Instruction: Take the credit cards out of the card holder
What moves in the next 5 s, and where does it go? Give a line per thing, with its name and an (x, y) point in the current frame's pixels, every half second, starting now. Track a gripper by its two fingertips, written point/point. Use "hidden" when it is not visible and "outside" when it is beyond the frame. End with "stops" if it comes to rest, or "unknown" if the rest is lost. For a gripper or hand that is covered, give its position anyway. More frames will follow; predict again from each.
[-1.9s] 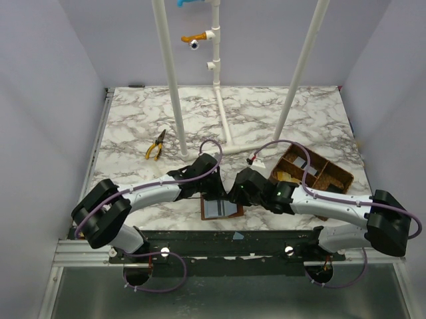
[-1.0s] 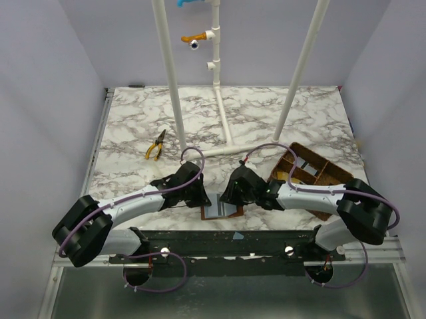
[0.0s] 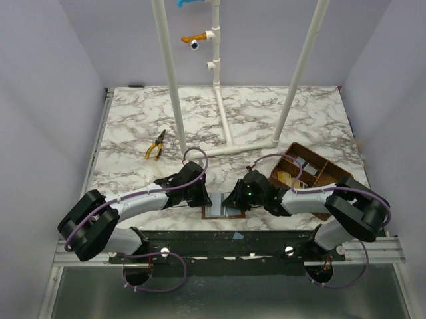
silver credit card with stripe: (217, 205) (218, 205) (218, 205) (220, 205) (222, 205) (228, 201) (233, 198) (239, 195) (244, 191) (250, 188) (255, 185)
robot's left gripper: (211, 203)/(211, 203) (213, 203)/(213, 203) (213, 203)/(213, 203) (213, 203)/(213, 203) (212, 202)/(212, 202) (212, 202)/(212, 202) (212, 202)/(212, 202) (211, 202)/(211, 202) (211, 202)/(211, 202) (208, 203)/(208, 203) (203, 192)/(215, 189)
robot's right gripper: (223, 203)/(225, 204) (226, 203)/(227, 204) (226, 203)/(226, 203) (227, 204)/(227, 204) (229, 204)/(229, 204) (232, 204)/(232, 204) (236, 205)/(236, 205) (240, 205)/(240, 205) (241, 203)/(241, 203) (241, 201)/(241, 201) (235, 187)/(235, 187)

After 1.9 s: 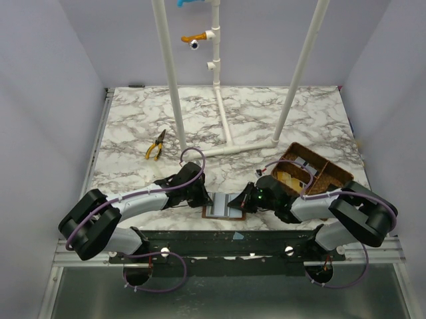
silver credit card with stripe: (221, 205) (227, 202) (232, 199) (238, 195) (243, 192) (249, 189) (254, 185) (260, 182) (266, 179) (271, 175) (277, 172)
robot's left gripper: (212, 202)/(212, 202) (212, 202)/(212, 202) (212, 202)/(212, 202) (211, 202)/(211, 202) (211, 202)/(211, 202) (209, 203)/(209, 203) (203, 195)/(213, 193) (209, 187)/(219, 184) (219, 187)/(223, 184) (222, 184)/(222, 184) (224, 184)/(224, 184)
robot's right gripper: (229, 204)/(229, 204) (232, 204)/(232, 204) (235, 205)/(235, 205) (239, 205)/(239, 205) (240, 203)/(240, 203) (242, 202)/(242, 202) (236, 190)/(236, 190) (232, 180)/(232, 180) (229, 181)/(229, 181) (226, 175)/(233, 180) (224, 172)/(226, 174)

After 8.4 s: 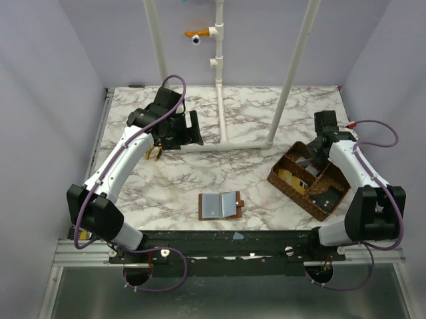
brown card holder: (220, 206) (220, 206) (220, 206) (220, 206) (219, 207) (211, 207) (204, 207) stops
robot's left gripper: (182, 148)/(203, 143) (185, 154)/(205, 150) (186, 162)/(206, 160) (181, 182)/(201, 178) (176, 193)/(195, 189) (177, 193)/(195, 188) (167, 191)/(185, 185) (167, 193)/(185, 185) (170, 196)/(185, 190) (183, 198)/(184, 197) (197, 205)/(197, 205)
robot's right gripper: (312, 152)/(315, 157) (303, 142)/(315, 161) (292, 139)/(307, 157) (247, 169)/(267, 177) (220, 200)/(234, 200) (212, 198)/(226, 197) (196, 203)/(210, 201) (194, 205)/(206, 202) (203, 204)/(204, 204) stops

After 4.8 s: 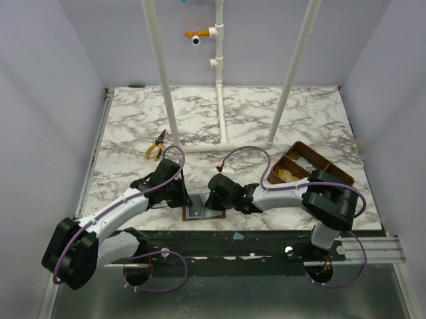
brown card holder: (204, 207) (204, 207) (204, 207) (204, 207) (204, 207) (205, 206) (207, 206) (209, 205) (212, 204) stops
black credit card: (195, 206) (195, 206) (196, 206) (196, 206) (196, 206) (198, 206) (200, 205) (202, 205) (205, 204) (207, 204) (209, 205)
robot's left gripper: (192, 203)/(192, 203) (202, 202)/(202, 202) (214, 203)/(214, 203) (211, 194)/(211, 194) (191, 198)/(191, 198) (190, 203)/(190, 203) (193, 201)/(193, 201) (196, 202)/(196, 202) stops
robot's right gripper: (206, 205)/(206, 205) (206, 200)/(212, 200) (220, 190)/(226, 191) (216, 195)/(223, 195) (202, 201)/(208, 201) (200, 201)/(206, 202) (206, 202)/(209, 202) (209, 203)/(210, 203) (211, 201)/(211, 202) (212, 202)/(212, 202) (216, 202)/(216, 202)

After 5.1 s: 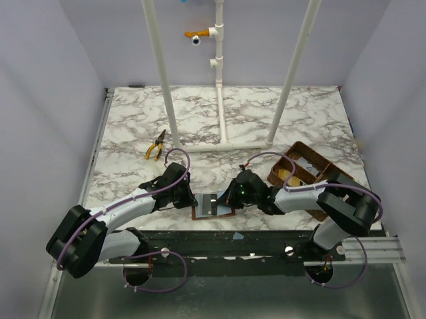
black credit card: (210, 205) (212, 205) (212, 204) (217, 203) (223, 202) (220, 191) (216, 185) (215, 183) (217, 183) (220, 182) (251, 180)
robot's left gripper: (197, 203)/(197, 203) (197, 203)/(197, 203) (197, 203)/(197, 203) (197, 203)/(197, 203) (193, 206)/(193, 206) (199, 193)/(209, 190) (212, 189)/(217, 187) (216, 187)/(216, 187) (218, 186)/(218, 186) (217, 188)/(219, 185) (203, 184)/(214, 183)
robot's right gripper: (217, 201)/(217, 201) (216, 202)/(218, 203) (216, 202)/(216, 202) (222, 200)/(222, 200) (228, 199)/(228, 199) (225, 187)/(225, 187) (221, 183)/(221, 183) (219, 180)/(223, 183) (218, 177)/(219, 179) (220, 178)/(220, 178) (250, 168)/(250, 168)

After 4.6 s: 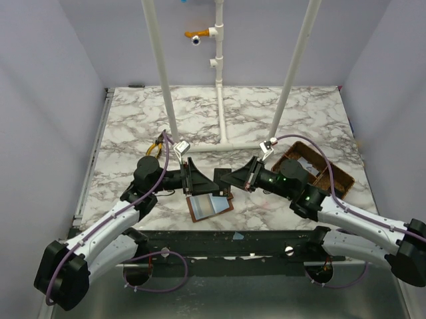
black credit card: (222, 182) (256, 179) hidden hidden (332, 188) (330, 191) (327, 195) stops
robot's left gripper: (217, 189)/(219, 186) (201, 185)/(212, 184) (197, 188)/(211, 187) (199, 186)/(213, 186) (200, 182)/(214, 182) (201, 181)/(215, 182) (201, 181)/(215, 182) (201, 182)/(215, 183) (196, 184)/(211, 184) (189, 191)/(205, 188) (186, 192)/(202, 188)
robot's right gripper: (222, 177)/(222, 177) (256, 168)/(256, 168) (287, 178)/(287, 178) (313, 175)/(313, 175) (340, 178)/(340, 178) (338, 179)/(338, 179) (328, 173)/(345, 189) (323, 166)/(343, 183) (314, 157)/(333, 174) (305, 152)/(323, 168) (272, 159)/(292, 170)

